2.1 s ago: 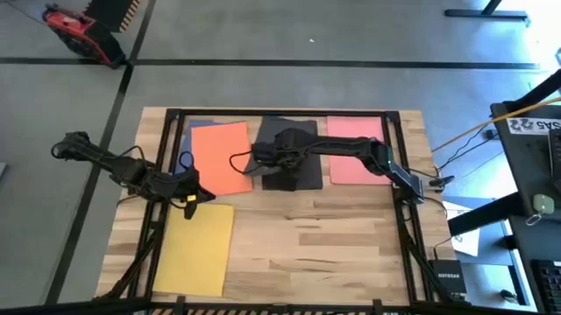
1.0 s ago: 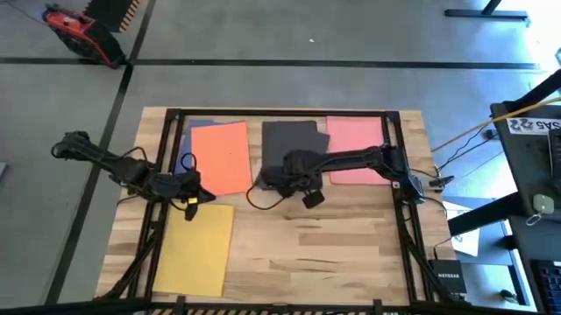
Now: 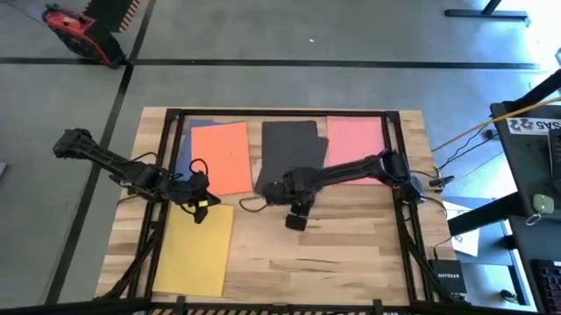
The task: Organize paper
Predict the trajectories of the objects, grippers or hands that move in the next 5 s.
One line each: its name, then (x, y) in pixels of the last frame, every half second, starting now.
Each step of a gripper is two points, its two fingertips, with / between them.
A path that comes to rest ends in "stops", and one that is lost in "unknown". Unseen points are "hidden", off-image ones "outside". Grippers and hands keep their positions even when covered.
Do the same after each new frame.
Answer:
left gripper: (221, 202)/(220, 199) (225, 198)/(224, 195) (227, 192)/(226, 190) stops
right gripper: (267, 196)/(269, 187) (273, 200)/(284, 194) (284, 198)/(296, 194) (289, 195)/(302, 193) (294, 188)/(307, 187) (295, 179)/(308, 178) (283, 180)/(295, 176) (281, 177)/(293, 173) (277, 178)/(288, 173) (268, 179)/(278, 173) (266, 176)/(276, 170)

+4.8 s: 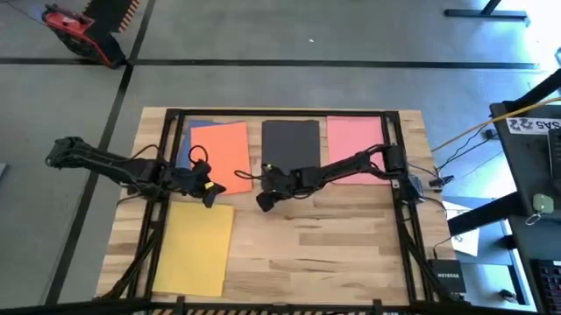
orange paper sheet: (222, 158) (222, 158) (222, 158) (222, 158) (222, 158) (222, 158) (222, 158) (222, 158) (221, 158) (221, 156) (223, 171)
right gripper: (266, 179)/(276, 172) (266, 171)/(277, 166) (266, 171)/(277, 166) (264, 173)/(275, 167) (262, 174)/(272, 168) (259, 177)/(267, 169) (254, 182)/(259, 173) (249, 187)/(251, 177) (249, 182)/(250, 177) (246, 182)/(246, 179) (245, 191)/(245, 188)

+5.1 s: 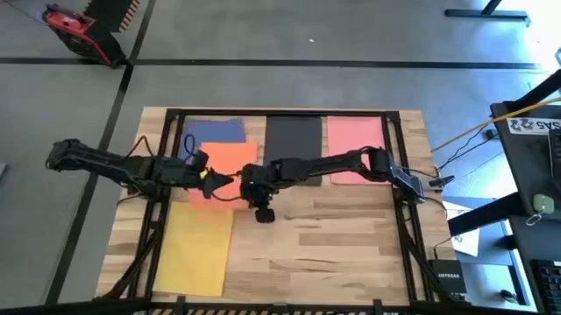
orange paper sheet: (224, 175) (248, 209) (273, 243) (301, 236) (310, 236) (312, 236) (303, 231) (295, 235) (292, 240) stops
left gripper: (234, 180)/(233, 178) (232, 177)/(231, 175) (230, 175)/(229, 172) (228, 177)/(227, 174) (227, 184)/(226, 181) (227, 190)/(226, 187) stops
right gripper: (245, 193)/(245, 191) (256, 229)/(255, 227) (267, 265)/(266, 262) (288, 275)/(287, 272) (283, 267)/(287, 261) (282, 250)/(287, 245) (278, 241)/(282, 237) (276, 247)/(279, 243) (274, 251)/(277, 248) stops

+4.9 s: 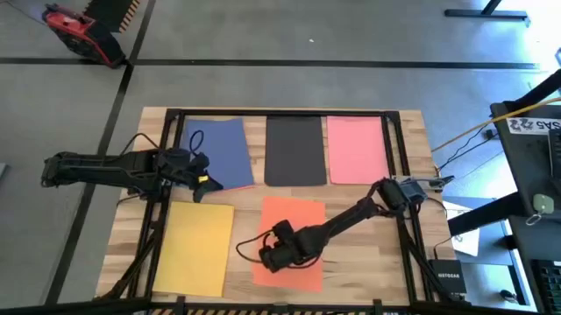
left gripper: (224, 188)/(223, 186) (224, 187)/(223, 185) (224, 187)/(223, 185) (223, 187)/(222, 185) (223, 187)/(222, 184) (222, 185)/(221, 182) (211, 174)/(210, 171) (208, 171)/(207, 168) (206, 167)/(205, 164) stops
right gripper: (271, 252)/(273, 249) (271, 238)/(273, 234) (270, 239)/(273, 235) (267, 241)/(269, 237) (261, 239)/(264, 236) (250, 225)/(253, 221) (232, 210)/(235, 205) (218, 199)/(219, 195) (241, 180)/(242, 175) (249, 184)/(247, 176) (250, 191)/(246, 180)

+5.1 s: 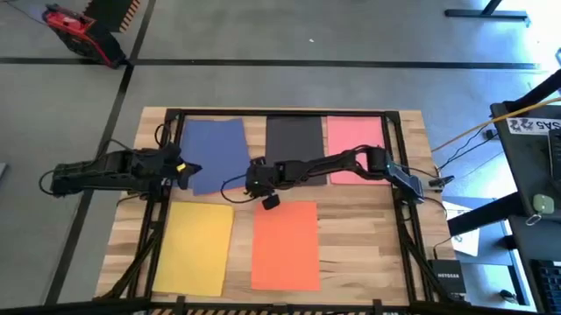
blue paper sheet: (217, 155) (217, 155) (217, 155) (217, 154) (218, 155) (218, 155) (218, 155) (220, 153) (226, 153) (230, 157) (237, 159)
orange paper sheet: (219, 157) (219, 157) (219, 156) (218, 155) (218, 156) (218, 156) (218, 156) (219, 155) (224, 158) (229, 164) (237, 169)
right gripper: (250, 192)/(245, 181) (248, 192)/(244, 181) (244, 191)/(242, 180) (239, 187)/(241, 176) (241, 189)/(242, 179) (237, 192)/(240, 179) (238, 193)/(244, 181) (239, 187)/(244, 181) (237, 179)/(240, 175) (236, 171)/(238, 169) (238, 173)/(240, 170)

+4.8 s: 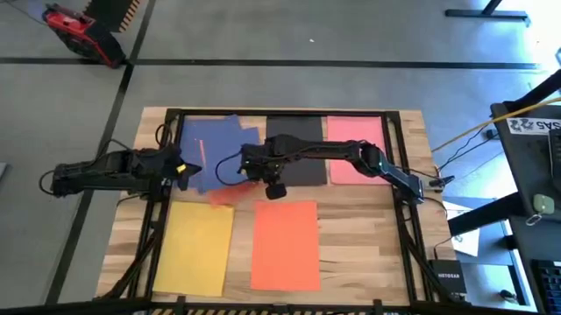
blue paper sheet: (233, 159) (244, 158) (245, 153) (254, 152) (275, 164) (292, 187) (307, 212) (325, 227) (342, 242) (355, 262) (366, 270)
orange paper sheet: (232, 167) (243, 171) stops
left gripper: (202, 169)/(202, 166) (202, 171)/(202, 169) (213, 183)/(212, 180) (220, 190)/(219, 187) (221, 189)/(220, 186) (222, 189)/(221, 187) (222, 190)/(221, 187) (221, 192)/(220, 190) stops
right gripper: (238, 173)/(239, 171) (239, 172)/(241, 170) (239, 163)/(241, 160) (245, 156)/(247, 154) (255, 164)/(257, 161) (263, 188)/(264, 186) (279, 217)/(281, 214) (300, 241)/(302, 238) (323, 267)/(326, 265) (343, 292)/(345, 290) (356, 303)/(359, 302)

